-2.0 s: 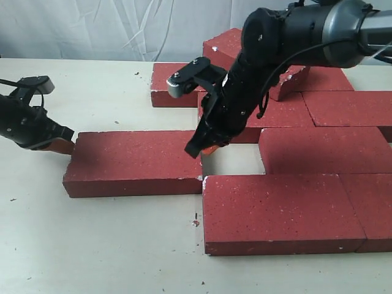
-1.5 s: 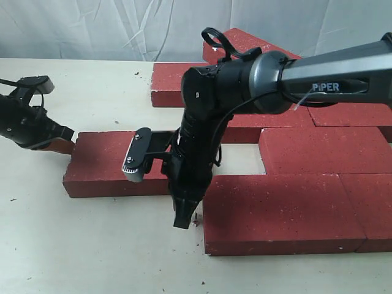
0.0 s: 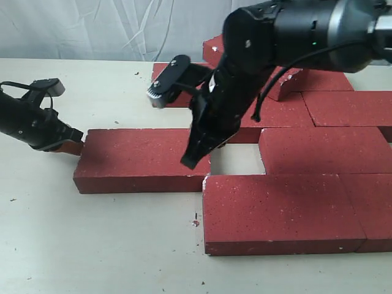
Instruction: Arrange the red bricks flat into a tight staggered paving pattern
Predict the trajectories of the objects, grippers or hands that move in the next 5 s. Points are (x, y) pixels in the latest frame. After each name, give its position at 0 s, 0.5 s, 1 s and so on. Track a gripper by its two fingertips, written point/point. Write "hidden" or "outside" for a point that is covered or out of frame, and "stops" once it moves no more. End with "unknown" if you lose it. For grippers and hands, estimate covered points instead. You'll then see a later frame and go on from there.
red brick: (145, 160) (156, 160) (173, 160) (190, 159) (199, 159) stops
robot's left gripper: (88, 153)/(88, 153) (97, 150)/(97, 150) (113, 151)/(113, 151) (131, 150)/(132, 150) (140, 150)/(140, 150) (144, 149)/(144, 149) (143, 148)/(143, 148) (138, 152)/(139, 152) (138, 153)/(138, 153) (132, 157)/(132, 157) (118, 149)/(118, 149)
robot's right gripper: (199, 149)/(199, 149) (260, 106)/(260, 106) (260, 106)/(260, 106) (259, 105)/(259, 105) (259, 105)/(259, 105) (257, 105)/(257, 105) (257, 105)/(257, 105) (257, 105)/(257, 105) (257, 104)/(257, 104) (256, 104)/(256, 104) (246, 102)/(246, 102)

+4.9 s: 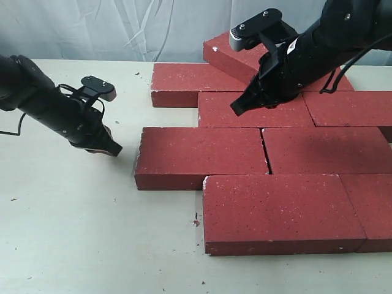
red brick with white chips: (256, 63) (256, 63) (256, 63) (256, 63) (252, 64) (247, 64) (246, 64) (241, 66) (226, 70) (219, 73) (210, 80)
robot's left gripper: (117, 152)/(117, 152) (120, 120)/(121, 120) (111, 8)/(111, 8) (109, 93)/(109, 93) (94, 130)/(94, 130) (94, 118)/(94, 118) (94, 115)/(94, 115) (93, 112)/(93, 112) stops
robot's right gripper: (250, 103)/(250, 103) (233, 89)/(233, 89) outside (289, 21)/(289, 21) (283, 40)/(283, 40) (273, 49)/(273, 49) (276, 16)/(276, 16) (265, 42)/(265, 42) (206, 48)/(206, 48) (233, 30)/(233, 30) (216, 56)/(216, 56)

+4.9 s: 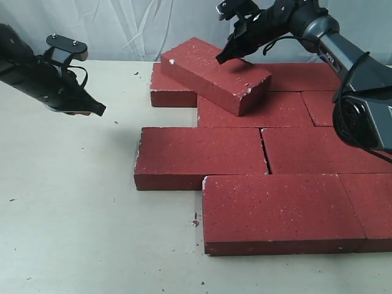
red brick with white chips: (216, 75) (198, 91) (198, 91) (198, 91) (198, 91) (174, 74) (119, 68) (77, 103) (68, 126) stops
robot's left gripper: (93, 110)/(93, 110) (84, 98)/(84, 99) (79, 71)/(79, 71) (131, 71)/(131, 71) (144, 78)/(144, 78) (134, 71)/(134, 71) (68, 66)/(68, 66) (6, 102)/(6, 102) outside outside outside
robot's right gripper: (224, 53)/(224, 53) (255, 20)/(255, 20) (286, 57)/(286, 57) (267, 98)/(267, 98) (258, 106)/(258, 106) (239, 96)/(239, 96) (183, 76)/(183, 76) (127, 100)/(127, 100) (152, 110)/(152, 110) (152, 102)/(152, 102) (111, 132)/(111, 132)

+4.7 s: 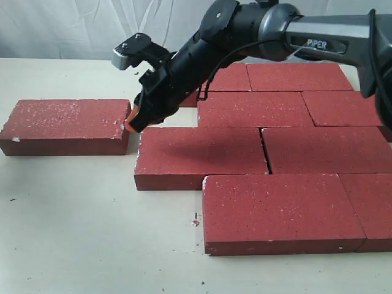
red brick with white chips: (68, 127) (68, 127) (68, 127) (68, 123) (68, 123) (74, 122) (81, 122) (86, 121) (84, 121) (85, 120) (86, 117)
robot's left gripper: outside outside outside (17, 121)/(17, 121) (14, 122)/(14, 122) (27, 121)/(28, 121) (39, 119)/(39, 119) (46, 116)/(46, 116) (37, 115)/(37, 115) (37, 116)/(37, 116) (41, 116)/(41, 116)
robot's right gripper: (127, 127)/(127, 127) (98, 142)/(98, 142) (91, 149)/(91, 149) (101, 145)/(101, 145) (140, 91)/(140, 91) (135, 113)/(135, 113) (141, 115)/(141, 115) (153, 115)/(153, 115) (148, 94)/(148, 94) (114, 145)/(114, 145) (117, 133)/(117, 133)

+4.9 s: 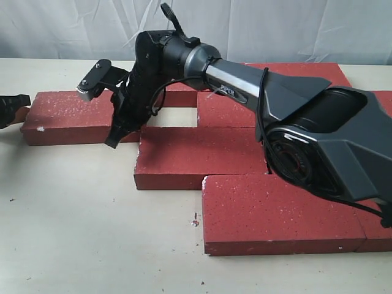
red brick with white chips: (86, 117) (86, 117) (90, 116) (93, 117) (96, 117) (99, 118) (104, 118) (112, 118) (135, 118) (141, 118) (141, 118)
robot's left gripper: (41, 118)/(41, 117) (41, 115)/(41, 115) (47, 114)/(47, 114) (48, 114)/(48, 114) (48, 115)/(48, 115) (53, 115)/(53, 114) (57, 113)/(57, 113) (66, 113)/(66, 113) (87, 115)/(87, 115) (95, 116)/(95, 116) (94, 118)/(94, 118)
robot's right gripper: (119, 133)/(119, 133) (137, 90)/(137, 90) (159, 115)/(159, 115) (150, 111)/(150, 111) (148, 118)/(148, 118) (166, 99)/(166, 99) (180, 84)/(180, 84) (220, 92)/(220, 92) (275, 81)/(275, 81) stops

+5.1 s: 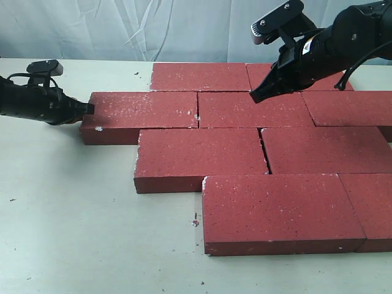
robot's left gripper: (93, 118)/(93, 118) (83, 118)/(83, 118) (65, 121)/(65, 121) (125, 149)/(125, 149) (136, 150)/(137, 150) (136, 150)/(137, 150) (132, 147)/(132, 147) (119, 81)/(119, 81) (36, 72)/(37, 73) (19, 51)/(20, 51) outside
robot's right gripper: (273, 82)/(273, 82) (273, 81)/(273, 81) (273, 81)/(273, 81) (273, 81)/(273, 81) (273, 81)/(273, 81) (273, 81)/(273, 81) (273, 81)/(273, 81) (273, 69)/(273, 69) (344, 65)/(344, 65) outside outside

